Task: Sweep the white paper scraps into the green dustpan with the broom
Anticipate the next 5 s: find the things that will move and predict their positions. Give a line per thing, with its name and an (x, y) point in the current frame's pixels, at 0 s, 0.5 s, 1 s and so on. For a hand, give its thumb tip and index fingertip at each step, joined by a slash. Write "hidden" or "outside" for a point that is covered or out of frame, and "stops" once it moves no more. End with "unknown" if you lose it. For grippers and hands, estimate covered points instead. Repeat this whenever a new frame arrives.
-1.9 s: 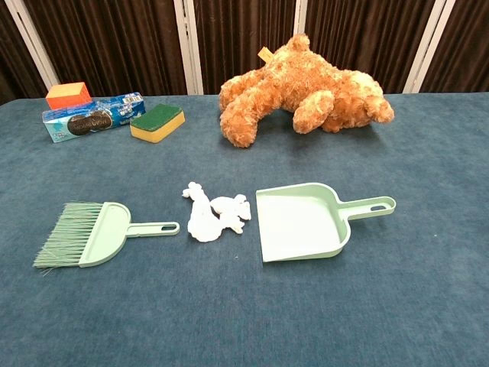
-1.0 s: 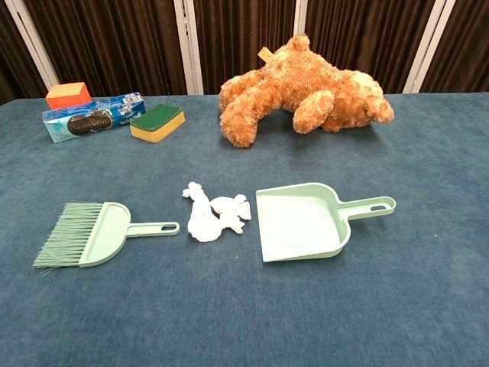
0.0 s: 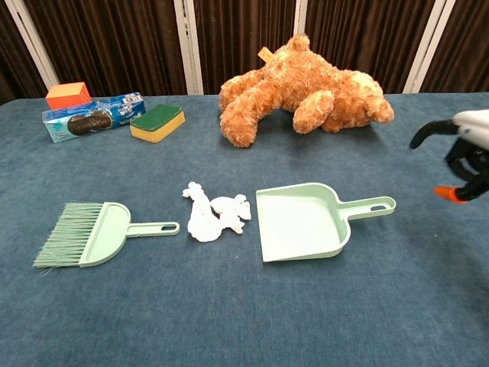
green dustpan: (310, 221) (310, 221) (309, 222) (307, 220) (307, 213) (308, 208) (304, 212) (306, 213) (309, 214) (311, 213) (313, 213)
left robot hand: outside outside outside outside outside (57, 181)/(68, 156) (97, 205)/(107, 181) (126, 225)/(136, 199) (140, 239)/(150, 214) (140, 241)/(148, 219) (141, 234)/(145, 216)
right robot hand: (436, 190)/(413, 147) (384, 217)/(368, 185) (382, 219)/(373, 196) (379, 215)/(374, 197) (379, 206)/(375, 187) (379, 201)/(375, 184) (376, 209)/(371, 192) (377, 212)/(373, 195) (381, 211)/(377, 194) (381, 212)/(378, 196) (384, 214)/(380, 197)

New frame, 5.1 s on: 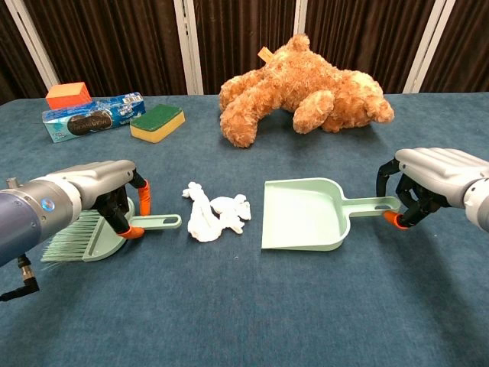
green hand broom: (102, 229) (141, 196) (194, 180) (231, 188) (268, 173) (278, 148) (235, 152) (260, 183) (294, 187) (316, 168) (316, 144)
long white paper scrap: (202, 216) (202, 216) (204, 215) (219, 214) (253, 213) (275, 222) (257, 239) (257, 240) (277, 234) (298, 222) (299, 219)
small crumpled white paper scrap: (232, 213) (232, 213) (233, 213) (234, 213) hidden (303, 219) (304, 221) (304, 221) (313, 221) (324, 218) (327, 216)
left robot hand: (142, 232)/(144, 215) (170, 187)/(171, 169) (217, 165)/(215, 147) (257, 171)/(253, 153) (295, 154)/(289, 135) (300, 125)/(293, 107) (255, 133)/(251, 115) (280, 165)/(275, 147) (319, 170)/(312, 151) (343, 151)/(335, 133) (342, 127)/(334, 110)
right robot hand: (384, 214)/(380, 197) (387, 209)/(383, 192) (384, 207)/(381, 190) (387, 210)/(384, 194) (390, 211)/(386, 194) (390, 209)/(386, 193) (389, 213)/(386, 196) (388, 216)/(384, 200) (392, 216)/(387, 199) stops

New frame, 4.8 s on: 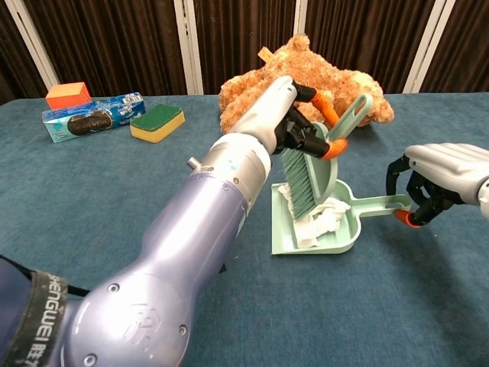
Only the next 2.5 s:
green hand broom: (318, 161) (313, 120) (211, 113) (135, 137) (131, 174) (138, 196)
left robot hand: (345, 143)/(337, 126) (337, 103)/(331, 85) (232, 102)/(231, 80) (152, 130)/(157, 109) (121, 151)/(140, 101) (107, 161)/(136, 89)
right robot hand: (395, 213)/(390, 195) (393, 218)/(389, 201) (395, 225)/(390, 207) (399, 223)/(379, 176) (406, 213)/(382, 157) (410, 206)/(386, 150)

